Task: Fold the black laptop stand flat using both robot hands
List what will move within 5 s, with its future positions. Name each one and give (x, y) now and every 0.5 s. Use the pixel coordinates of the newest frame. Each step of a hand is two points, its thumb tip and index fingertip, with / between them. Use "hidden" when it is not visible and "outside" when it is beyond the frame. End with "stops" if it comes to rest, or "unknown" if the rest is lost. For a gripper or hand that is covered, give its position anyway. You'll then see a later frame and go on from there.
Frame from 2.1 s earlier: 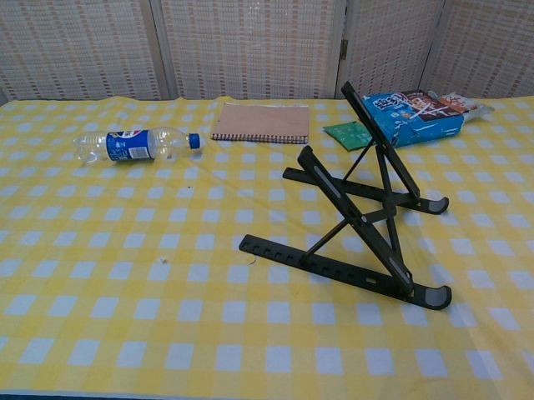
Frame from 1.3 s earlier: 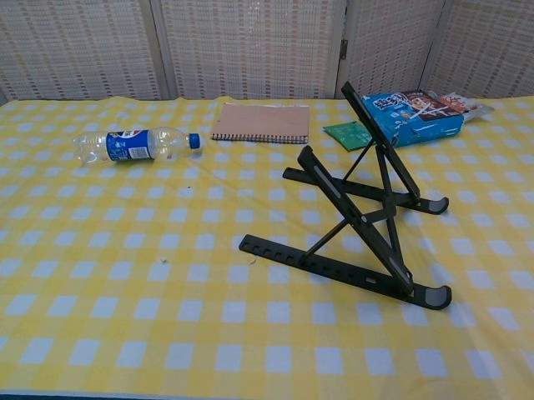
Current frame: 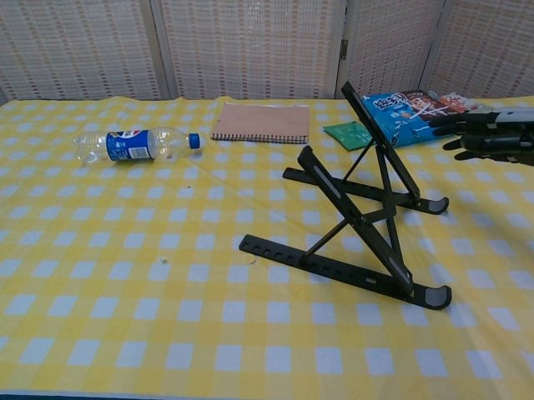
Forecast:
black laptop stand: (360, 217) (360, 217) (356, 226) (331, 251) (301, 270) (293, 273) stops
left robot hand: outside outside outside outside outside outside (18, 257)/(68, 104) (83, 288)/(176, 147) (133, 339)/(249, 279) (171, 354)/(285, 321) (154, 333)/(260, 299)
right robot hand: (461, 142)/(429, 123) (425, 156)/(399, 142) (415, 175)/(391, 155) (412, 197)/(381, 172) (404, 199)/(362, 173) (419, 159)/(375, 135) (445, 124)/(399, 102) (435, 167)/(390, 144) (426, 183)/(385, 161) (419, 193)/(379, 170) (404, 202)/(363, 178)

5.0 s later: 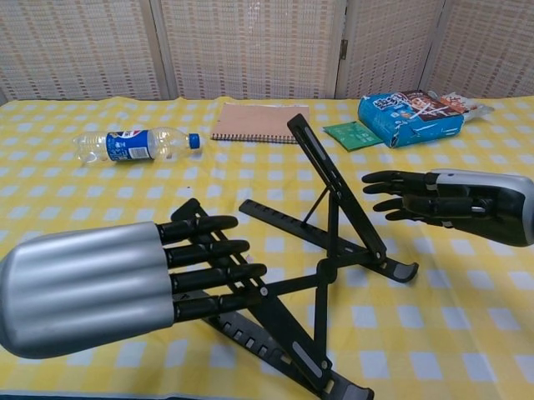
black laptop stand: (289, 272) (272, 256) (248, 242) (234, 237) (227, 236) (221, 238) (199, 234) (194, 233) (187, 235) (160, 244) (156, 249)
left robot hand: (154, 333)/(260, 299) (119, 271)/(216, 242) (93, 221)/(180, 185) (79, 197)/(162, 156) (78, 210)/(162, 167) (76, 228)/(160, 191) (62, 213)/(143, 175) (60, 206)/(138, 165) (56, 228)/(138, 186) (45, 217)/(122, 170) (29, 211)/(92, 136)
right robot hand: (404, 202)/(363, 178) (393, 212)/(348, 185) (385, 225)/(336, 195) (386, 227)/(334, 195) (387, 211)/(337, 180) (356, 228)/(309, 193) (346, 268)/(285, 224) (346, 279)/(275, 229) (324, 250)/(273, 208) (309, 274)/(247, 228) (352, 213)/(294, 172)

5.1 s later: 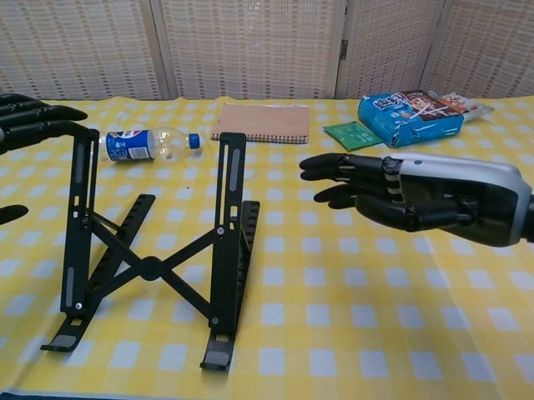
black laptop stand: (156, 250) (153, 251) (135, 256) (126, 269) (128, 268) (126, 265) (125, 265) (124, 268) (123, 273) stops
left robot hand: (27, 210)/(88, 132) (1, 216)/(48, 116) (4, 264)/(55, 163) (32, 299)/(93, 196) (69, 282)/(117, 187) (65, 275)/(114, 187) (47, 287)/(100, 204) (35, 294)/(92, 211) (32, 292)/(88, 209) (29, 293)/(83, 219) (31, 293)/(74, 245)
right robot hand: (358, 205)/(300, 164) (262, 153)/(243, 144) (186, 159)/(166, 149) (174, 208)/(136, 179) (184, 222)/(139, 189) (185, 226)/(141, 192) (188, 231)/(151, 203) (195, 224)/(157, 222) (208, 205)/(159, 240) (212, 184)/(155, 223) (200, 140)/(143, 182)

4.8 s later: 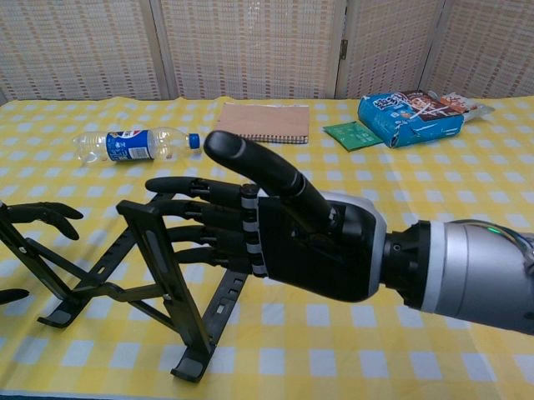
left robot hand: (28, 292)/(77, 238) (39, 293)/(68, 259) (44, 292)/(63, 266) (42, 293)/(55, 272) (44, 292)/(57, 276) (46, 289)/(56, 279) (48, 289)/(56, 283) (47, 290)/(57, 282) (41, 288)/(61, 276) (39, 288)/(50, 282) (42, 286)/(57, 278)
right robot hand: (208, 142)/(147, 185) (185, 138)/(134, 177) (189, 144)/(139, 182) (190, 152)/(140, 188) (194, 155)/(144, 189) (193, 158)/(146, 191) (193, 160)/(147, 193) (197, 158)/(149, 192) (201, 155)/(151, 190) (203, 155)/(152, 189) (208, 150)/(157, 185)

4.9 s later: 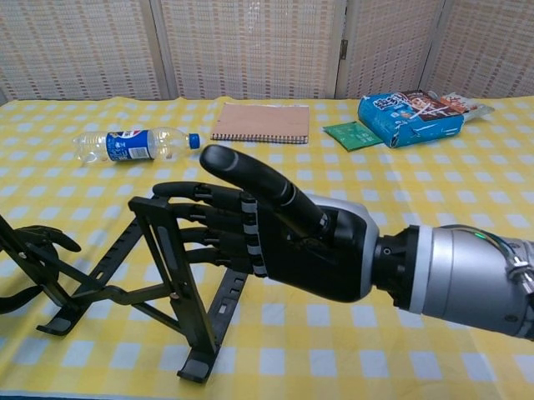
black laptop stand: (126, 276) (133, 272) (147, 262) (159, 256) (165, 265) (171, 277) (171, 277) (171, 277) (184, 283) stops
left robot hand: (43, 288)/(52, 283) (42, 282)/(76, 258) (60, 255)/(102, 221) (70, 209)/(107, 170) (53, 179)/(88, 135) (53, 195)/(94, 142) (81, 218)/(129, 150) (128, 226)/(180, 158) (143, 228)/(198, 161) (141, 229)/(194, 161) (140, 232)/(193, 162)
right robot hand: (203, 155)/(154, 189) (228, 129)/(172, 168) (305, 62)/(229, 97) (382, 28)/(301, 22) (390, 87)/(326, 10) (358, 182)/(296, 67) (314, 275)/(257, 172) (281, 296)/(244, 252) (287, 295)/(252, 253) (271, 313)/(243, 282) (258, 318)/(229, 289)

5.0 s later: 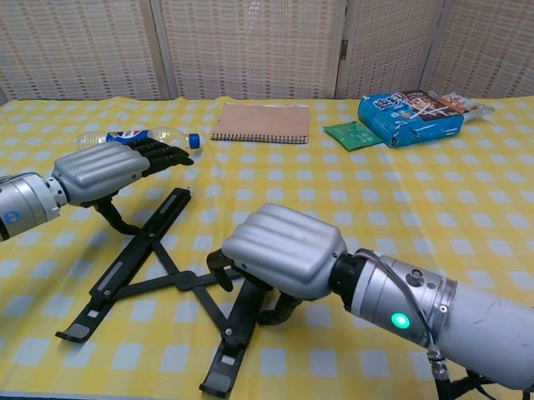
black laptop stand: (184, 283) (182, 282) (184, 283) (189, 285) (189, 285) (189, 285) (189, 285) (186, 284) (190, 278) (210, 271) (215, 269)
left robot hand: (140, 232)/(193, 162) (143, 234)/(199, 168) (151, 241)/(208, 173) (156, 243)/(212, 171) (129, 223)/(174, 143) (103, 210)/(142, 127) (92, 211)/(129, 127) (85, 211)/(120, 128) (79, 211)/(114, 127) (76, 208)/(111, 123) (45, 195)/(73, 106)
right robot hand: (258, 318)/(229, 289) (249, 315)/(220, 284) (239, 312)/(209, 282) (233, 310)/(194, 277) (242, 316)/(155, 264) (234, 315)/(128, 267) (236, 322)/(135, 282) (229, 320)/(130, 282) (215, 307)/(157, 284) (231, 289)/(155, 258) (280, 248)/(198, 180)

